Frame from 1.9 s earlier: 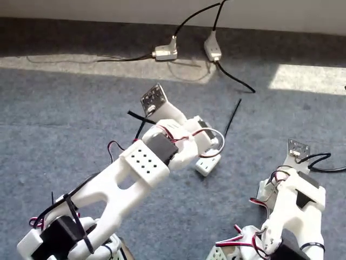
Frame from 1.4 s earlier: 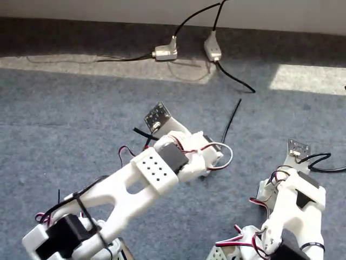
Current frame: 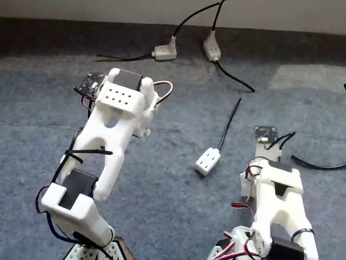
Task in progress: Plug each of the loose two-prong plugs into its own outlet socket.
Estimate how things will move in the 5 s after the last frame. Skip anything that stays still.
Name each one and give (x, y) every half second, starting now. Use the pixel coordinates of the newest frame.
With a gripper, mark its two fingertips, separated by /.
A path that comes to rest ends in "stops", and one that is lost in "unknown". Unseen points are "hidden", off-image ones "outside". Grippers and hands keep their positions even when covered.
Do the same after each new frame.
white outlet socket with black cord: (208, 161) (206, 160) (197, 153) (183, 143) (181, 141) (181, 142) (183, 148) stops
left gripper: (128, 128)/(136, 131) (127, 128)/(136, 131) (127, 128)/(136, 131) (127, 128)/(136, 131) (127, 128)/(136, 130) (128, 128)/(136, 130) (128, 128)/(136, 130) (128, 128)/(136, 130) (128, 128)/(136, 130) (128, 128)/(136, 130) (142, 131)/(150, 133)
right gripper: (252, 183)/(261, 184) (242, 158)/(253, 158) (222, 146)/(234, 145) (195, 142)/(208, 138) (191, 134)/(204, 131) (183, 137)/(196, 134) (187, 151)/(200, 147) (193, 141)/(205, 138) (206, 152)/(216, 149) (205, 141)/(214, 139) (219, 146)/(228, 145)

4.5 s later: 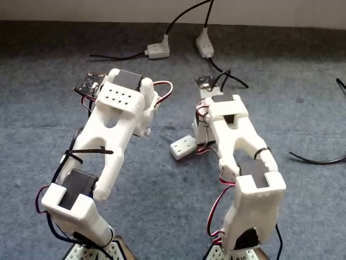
white outlet socket with black cord: (183, 147) (183, 147) (184, 147) (184, 147) (188, 154) (188, 154) (188, 154) (189, 154) (190, 154) (191, 154) (194, 152)
left gripper: (128, 128)/(136, 130) (142, 131)/(150, 133) (156, 134)/(165, 136) (170, 136)/(179, 139) (177, 146)/(187, 149) (177, 145)/(187, 148) (178, 148)/(187, 151) (178, 152)/(188, 154) (180, 151)/(189, 154) (181, 151)/(190, 153) (182, 152)/(192, 154)
right gripper: (205, 141)/(214, 139) (219, 146)/(228, 145) (233, 151)/(242, 151) (248, 155)/(256, 157) stops

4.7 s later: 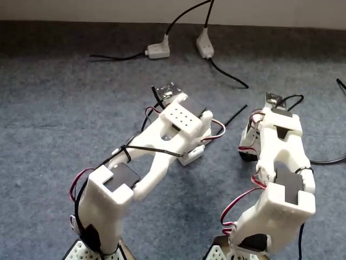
white outlet socket with black cord: (191, 154) (192, 149) (189, 143) (188, 141) (188, 141) (187, 134) (183, 108) (168, 71) (146, 56) (135, 56) (134, 59)
white two-prong plug with black cord: hidden hidden hidden (174, 135) (174, 135) (174, 135) hidden hidden (134, 41) hidden hidden
left gripper: (181, 151)/(190, 153) (181, 148)/(201, 152) (176, 138)/(215, 145) (173, 129)/(204, 151) (178, 130)/(190, 166) (181, 127)/(188, 153) (179, 102)/(184, 119) (164, 65)/(170, 81) (142, 50)/(148, 66) (131, 48)/(140, 65) (116, 44)/(131, 58)

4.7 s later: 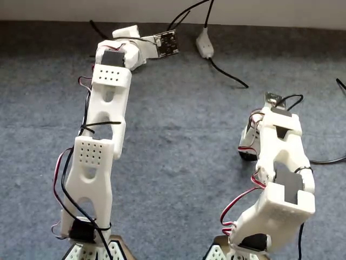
white two-prong plug with black cord: hidden hidden hidden hidden hidden hidden hidden hidden (330, 129) (325, 135) (316, 145)
left gripper: (130, 49)/(139, 67) (107, 40)/(125, 53) (89, 39)/(113, 48) (86, 69)/(112, 75) (84, 98)/(111, 102) (89, 120)/(113, 125) (89, 130)/(113, 137) (91, 132)/(115, 142) (92, 133)/(118, 145) (98, 135)/(124, 145) (106, 137)/(131, 145)
right gripper: (248, 155)/(256, 157) (248, 155)/(256, 157) (248, 155)/(256, 157) outside outside outside outside outside outside outside (326, 146)/(335, 153)

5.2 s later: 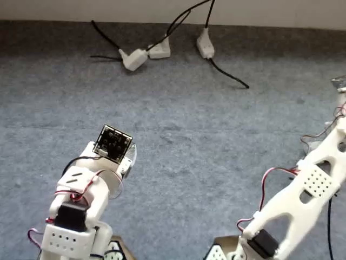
white outlet socket with black cord: (319, 148) (323, 149) (326, 164) (326, 164) (325, 165) (323, 165) (322, 165) (322, 165) (318, 167) stops
white two-prong plug with black cord: (312, 149) (309, 162) (308, 161) (308, 161) (308, 161) (308, 161) (308, 161) (308, 161) (295, 158) (292, 158) (290, 157)
black cord: hidden (314, 183) (312, 174) (312, 172) (309, 175) (299, 186) (295, 191) stops
left gripper: (110, 138)/(135, 145) (115, 144)/(138, 152) stops
right gripper: (326, 146)/(335, 153) (313, 167)/(322, 173) (322, 172)/(331, 178) outside outside (332, 179)/(341, 186) (332, 179)/(340, 186) (333, 179)/(341, 185) (333, 174)/(342, 181) (330, 175)/(338, 181) (327, 176)/(336, 183)

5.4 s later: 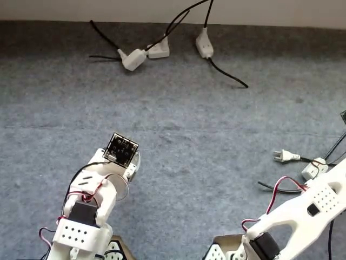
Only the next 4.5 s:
white two-prong plug with black cord: (287, 157) (287, 157) (287, 157) (287, 157) (287, 157) (287, 157) (287, 157) (277, 153) stops
right gripper: (326, 178)/(335, 184) (324, 182)/(332, 189) (323, 186)/(330, 194) (323, 186)/(330, 194) (323, 185)/(330, 193) (323, 184)/(331, 191) (326, 179)/(334, 187) (325, 180)/(333, 188) (316, 190)/(324, 198) (323, 185)/(330, 192)

